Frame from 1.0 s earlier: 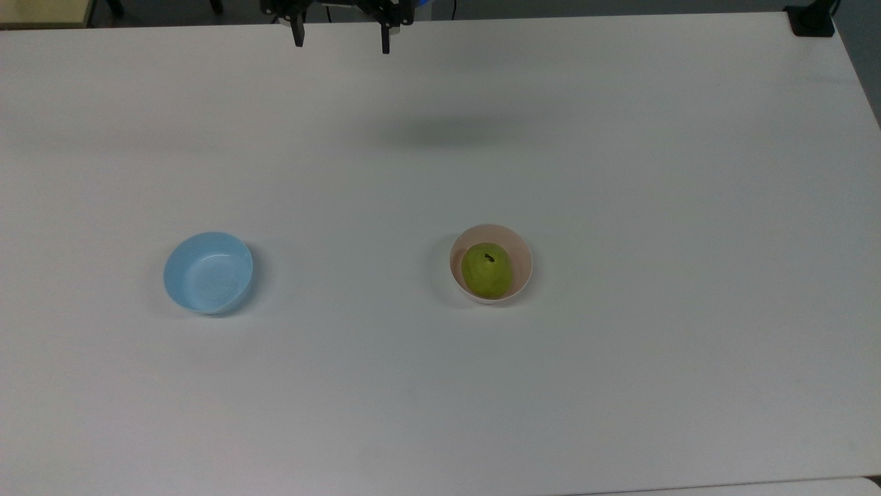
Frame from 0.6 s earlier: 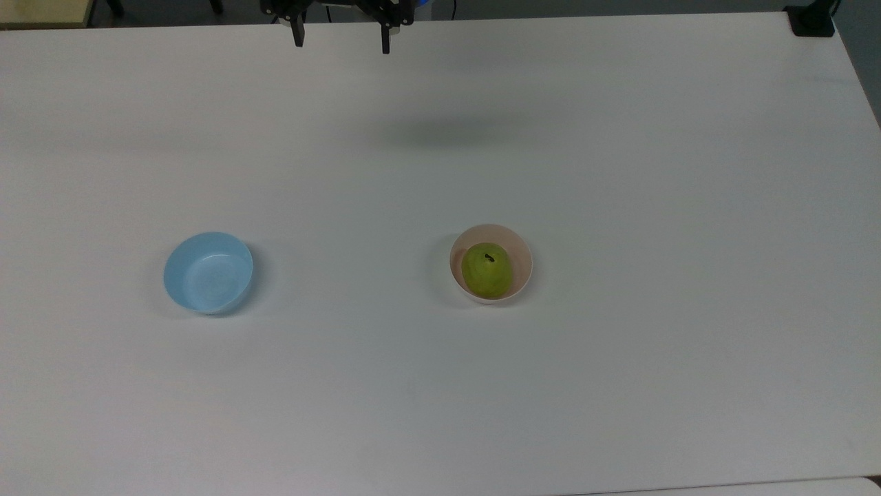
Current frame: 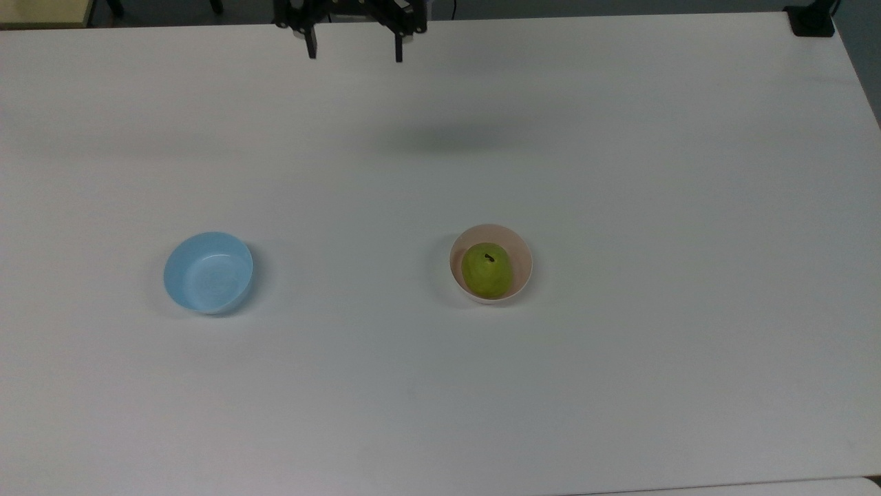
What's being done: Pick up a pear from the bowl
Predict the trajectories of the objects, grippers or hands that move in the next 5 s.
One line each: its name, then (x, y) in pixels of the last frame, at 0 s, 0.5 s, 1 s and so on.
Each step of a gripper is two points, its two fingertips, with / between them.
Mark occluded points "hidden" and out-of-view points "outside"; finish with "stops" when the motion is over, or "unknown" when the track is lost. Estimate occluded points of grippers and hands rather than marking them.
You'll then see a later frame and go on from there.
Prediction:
green pear: (486, 270) (486, 270) (486, 270) (486, 270) (486, 270) (486, 270) (488, 271) (489, 268) (489, 260) (452, 242) (380, 261)
black two-finger gripper: (312, 58)/(399, 62) (359, 123)/(441, 119) (416, 184)/(491, 173) (438, 232)/(506, 220) (456, 257)/(519, 244) (460, 271)/(519, 257) (462, 277)/(515, 264) (464, 277)/(514, 266) (462, 266)/(515, 258) (424, 247)/(479, 242) (353, 264)/(409, 264)

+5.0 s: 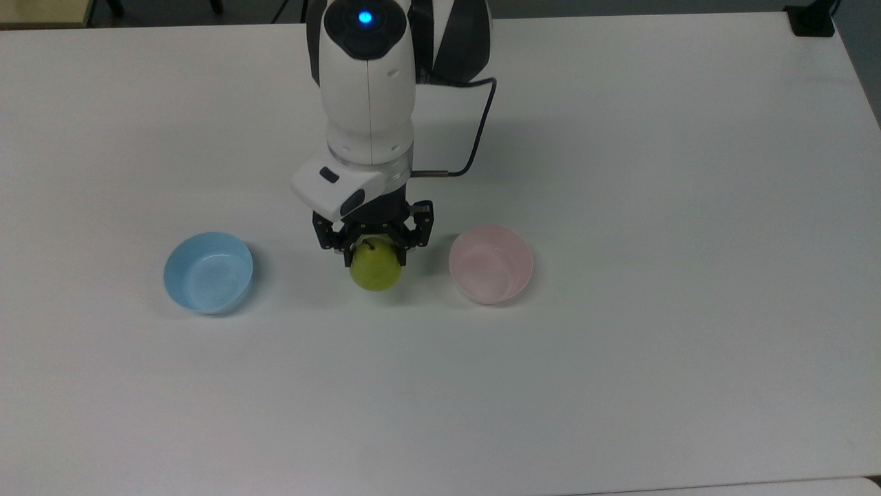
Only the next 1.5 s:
green pear: (374, 263) (372, 286) stops
black two-finger gripper: (347, 266)/(403, 266) (346, 290)/(399, 288) (335, 284)/(396, 282) (322, 266)/(395, 265)

